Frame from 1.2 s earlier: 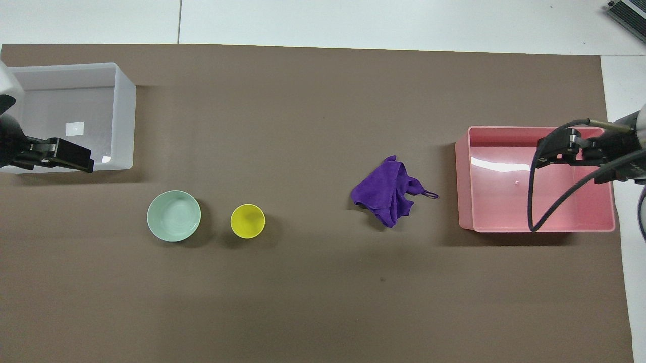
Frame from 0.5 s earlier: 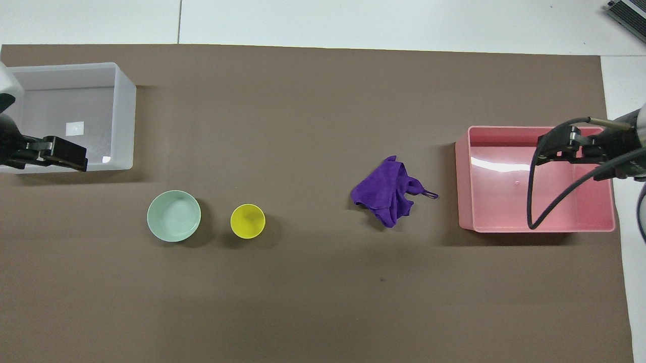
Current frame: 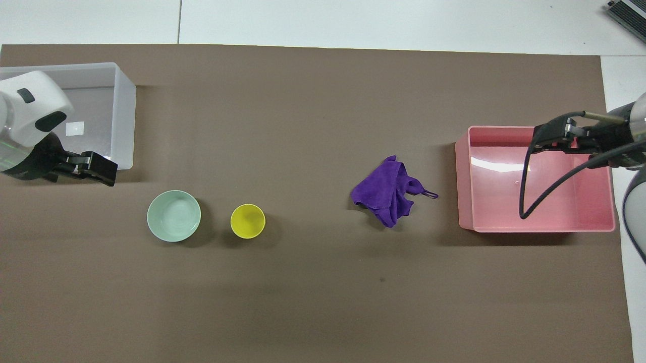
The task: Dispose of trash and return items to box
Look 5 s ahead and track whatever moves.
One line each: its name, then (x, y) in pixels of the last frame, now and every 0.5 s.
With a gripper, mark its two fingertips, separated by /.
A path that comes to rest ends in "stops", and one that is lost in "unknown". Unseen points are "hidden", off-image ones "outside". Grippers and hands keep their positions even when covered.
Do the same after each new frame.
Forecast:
mint green bowl: (174, 216) (174, 216) (174, 216) (174, 216) (173, 215) (164, 206) (106, 160) (75, 129) (71, 126) (78, 131) (82, 131)
purple cloth: (389, 192) (389, 192) (389, 192) (389, 192) (389, 192) (389, 192) (390, 190) (402, 181) (463, 170) (517, 169) (524, 175)
robot's left gripper: (109, 179)/(55, 176) (116, 182)/(64, 179) (150, 194)/(107, 191) (172, 211)/(134, 208) (169, 217)/(152, 215) (145, 204)/(144, 204) (83, 161)/(82, 161) (45, 123)/(44, 123) (49, 128)/(48, 128) (61, 132)/(56, 132) (73, 121)/(33, 121)
robot's right gripper: (589, 161)/(534, 148) (559, 151)/(510, 138) (491, 154)/(448, 140) (442, 155)/(406, 139) (414, 182)/(380, 168) (400, 193)/(367, 181) (395, 194)/(377, 188) (393, 183)/(390, 181) (463, 161)/(460, 159) (525, 167)/(521, 165) (541, 170)/(537, 167)

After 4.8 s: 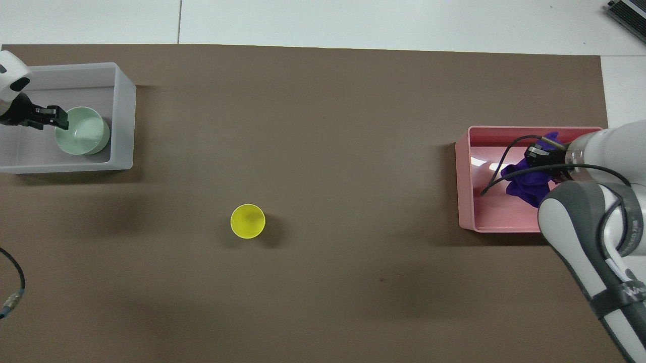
yellow cup: (247, 221) (247, 221) (247, 221) (247, 221) (247, 221) (224, 195) (133, 154) (65, 121) (61, 120) (71, 130) (77, 133)
purple cloth: (532, 173) (515, 176) stops
robot's left gripper: (64, 124)/(41, 124) (105, 134)/(62, 134) (210, 189)/(167, 179) (246, 216)/(211, 205) (241, 217)/(230, 213) (230, 200)/(229, 200) (112, 145)/(110, 144) (35, 110)/(34, 110) (45, 115)/(44, 114) (59, 128)/(58, 128) (71, 127)/(53, 122)
robot's right gripper: (535, 169)/(532, 167) (554, 169)/(535, 158) (609, 164)/(562, 145) (637, 168)/(584, 147) (628, 156)/(570, 138) (611, 157)/(553, 142) (609, 158)/(552, 143) (604, 161)/(546, 149) (595, 167)/(537, 156) stops

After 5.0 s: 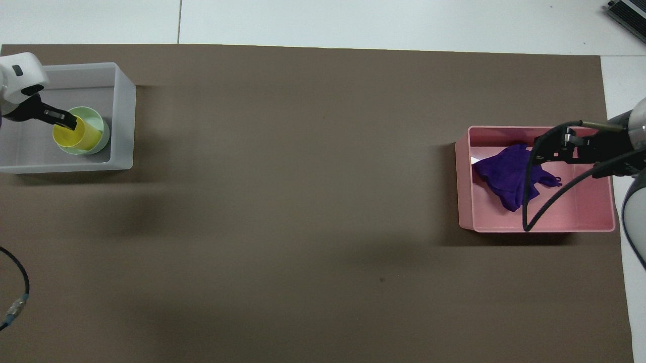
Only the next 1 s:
robot's left gripper: (71, 124)/(49, 118) (61, 137)/(16, 127) (59, 169)/(8, 162)

